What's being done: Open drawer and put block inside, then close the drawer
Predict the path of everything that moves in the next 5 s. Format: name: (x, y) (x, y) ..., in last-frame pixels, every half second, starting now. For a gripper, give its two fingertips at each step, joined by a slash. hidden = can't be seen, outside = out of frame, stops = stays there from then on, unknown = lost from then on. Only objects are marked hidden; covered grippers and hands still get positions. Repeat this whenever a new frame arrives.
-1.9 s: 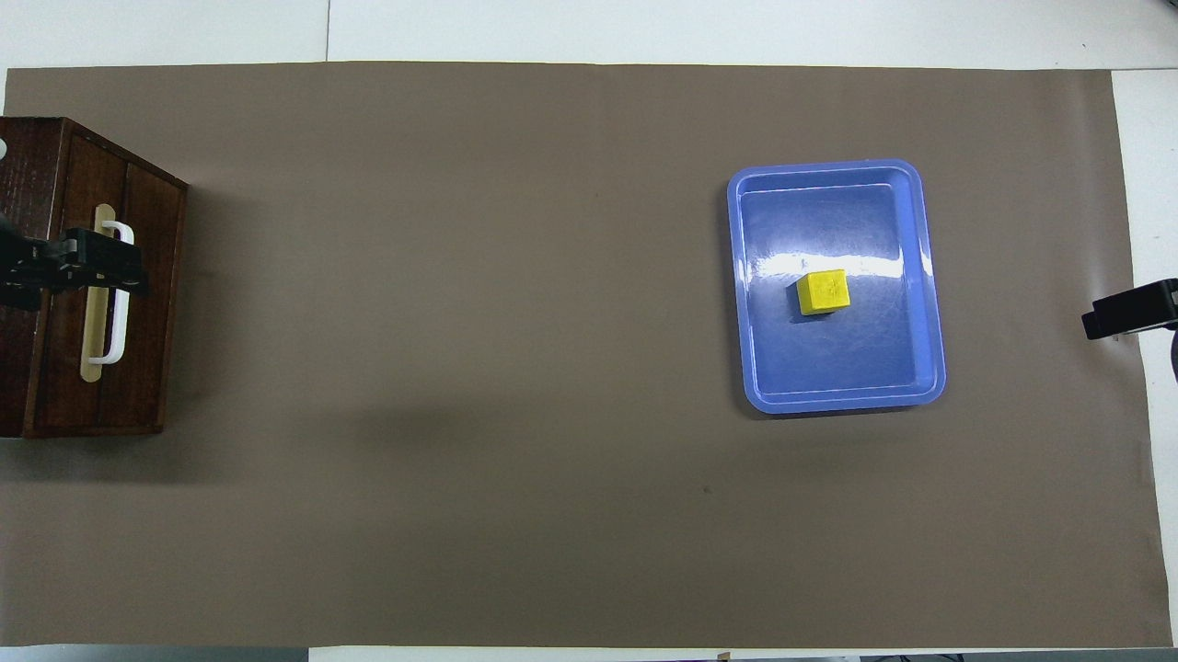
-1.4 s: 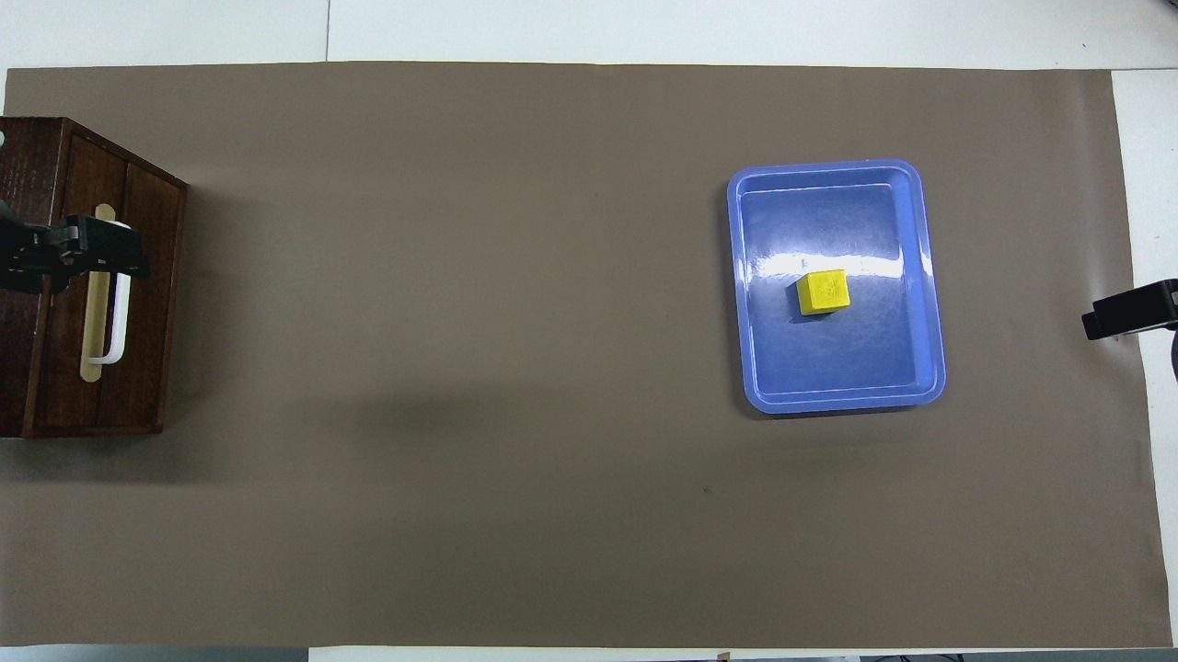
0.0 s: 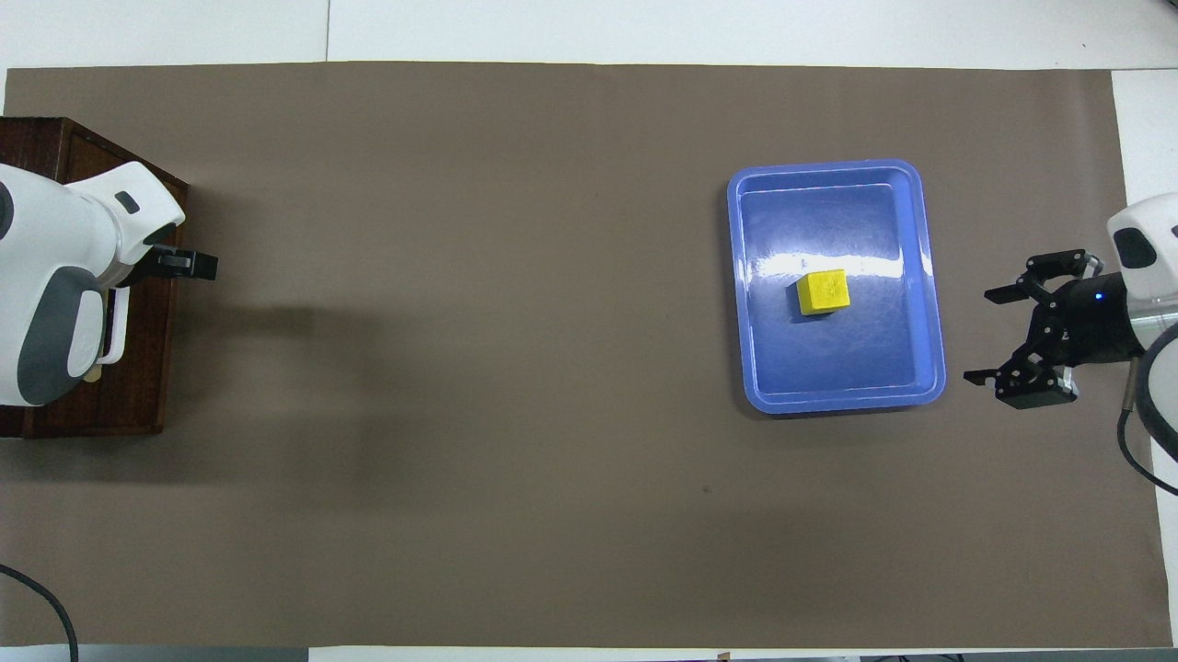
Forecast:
yellow block: (823, 292) (823, 292) (823, 292) (823, 292) (823, 292) (823, 292) (822, 289) (814, 282) (742, 292) (619, 307) (580, 314)
wooden drawer with white handle: (77, 285) (98, 284) (132, 285) (142, 285) stops
robot's left gripper: (196, 264)/(114, 253) (274, 250)/(194, 249) (332, 254)/(256, 255) (319, 231)/(235, 246) (326, 225)/(259, 287) (389, 225)/(373, 315) (440, 250)/(439, 334) (474, 257)/(483, 338) (470, 253)/(482, 333) (518, 274)/(534, 356) (546, 264)/(564, 345)
robot's right gripper: (992, 301)/(972, 376) (907, 273)/(906, 345) (865, 244)/(870, 310) (842, 246)/(852, 310) (832, 253)/(845, 317) (828, 256)/(842, 319) (826, 270)/(833, 307) (820, 259)/(828, 297) (732, 268)/(741, 314) (617, 283)/(621, 330) (586, 289)/(591, 337)

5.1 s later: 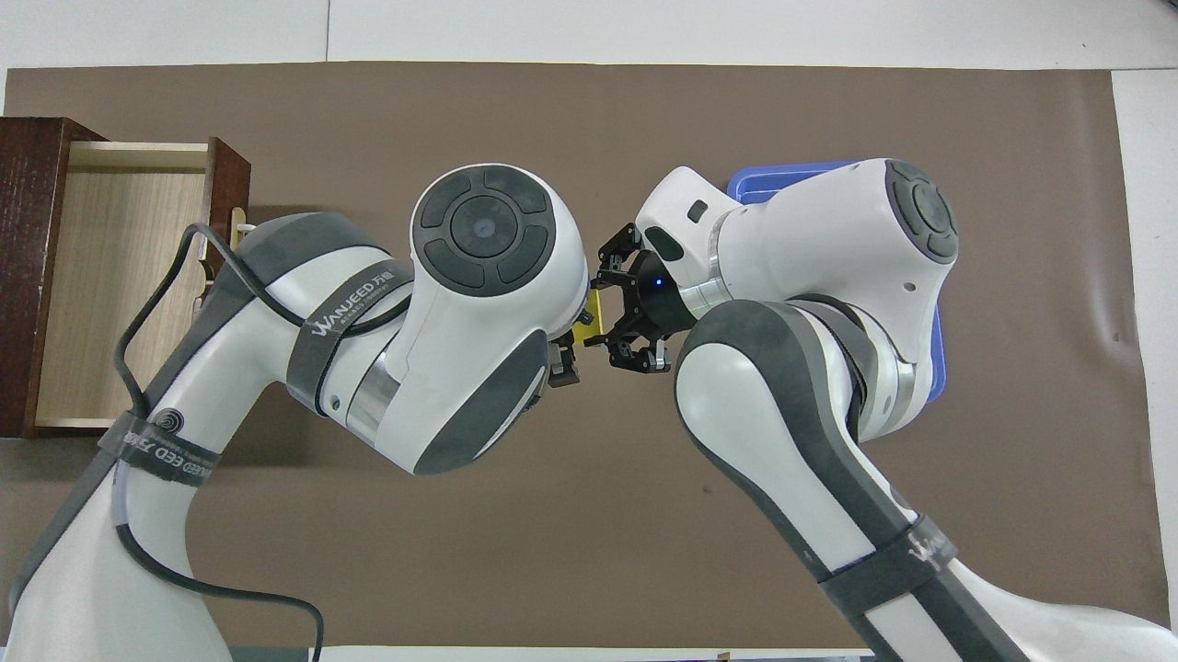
yellow block: (578, 314) (582, 309) (573, 309) (532, 308) (287, 262) (140, 256) (137, 292) (161, 313) (162, 314) (162, 314) hidden
wooden drawer with white handle: (142, 285) (142, 285) (142, 285) (142, 285) (142, 285) (142, 285) (142, 285) (142, 285) (142, 285) (129, 285) (89, 285)
robot's left gripper: (547, 262)/(565, 343) (559, 284)/(569, 331) (559, 284)/(569, 331) (515, 280)/(520, 328) (258, 228)/(258, 282) (113, 225)/(115, 275) (125, 276)/(128, 321) (124, 255)/(126, 325) (259, 230)/(253, 310) (219, 229)/(217, 305) (110, 233)/(107, 310)
robot's right gripper: (587, 289)/(592, 337) (592, 282)/(597, 330) (593, 280)/(598, 334) (619, 261)/(625, 342) (759, 230)/(758, 312) (891, 233)/(878, 316) (1005, 252)/(971, 330) (1134, 292)/(1055, 336) outside/(1078, 317) (1160, 292)/(1057, 305) (1161, 298)/(1058, 310)

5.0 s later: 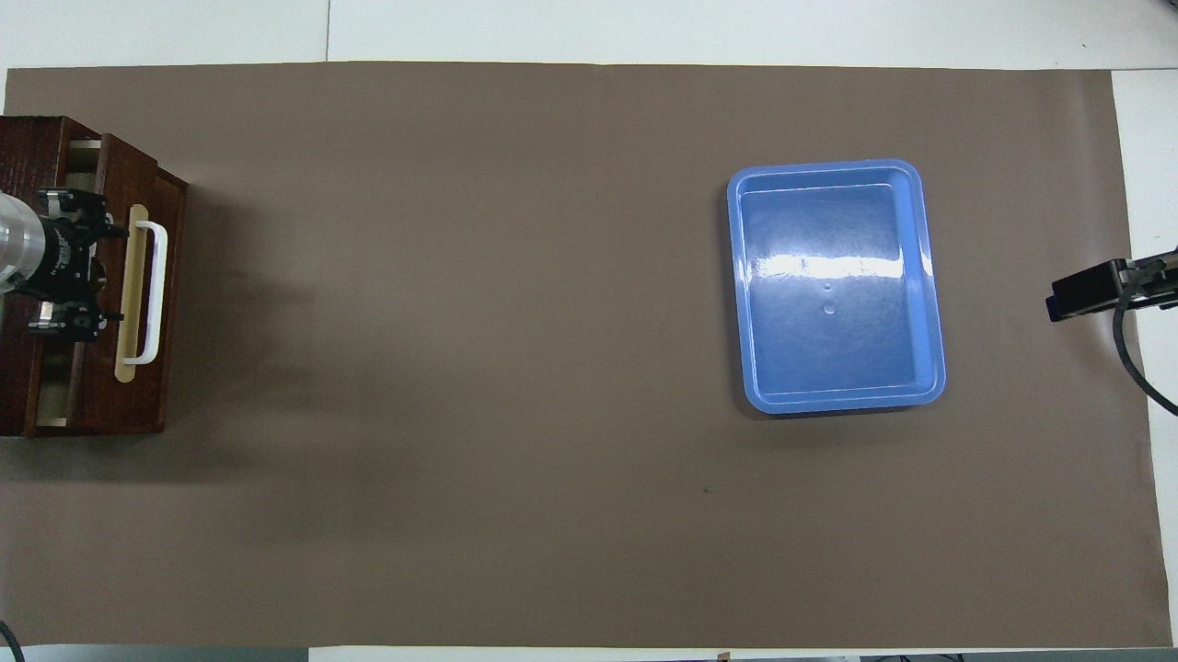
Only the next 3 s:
robot's left gripper: (117, 232)/(114, 309) (75, 228)/(61, 306) (91, 238)/outside (131, 282)/(28, 306) (123, 303)/(16, 323) (130, 318)/(27, 338) (139, 314)/(37, 333)

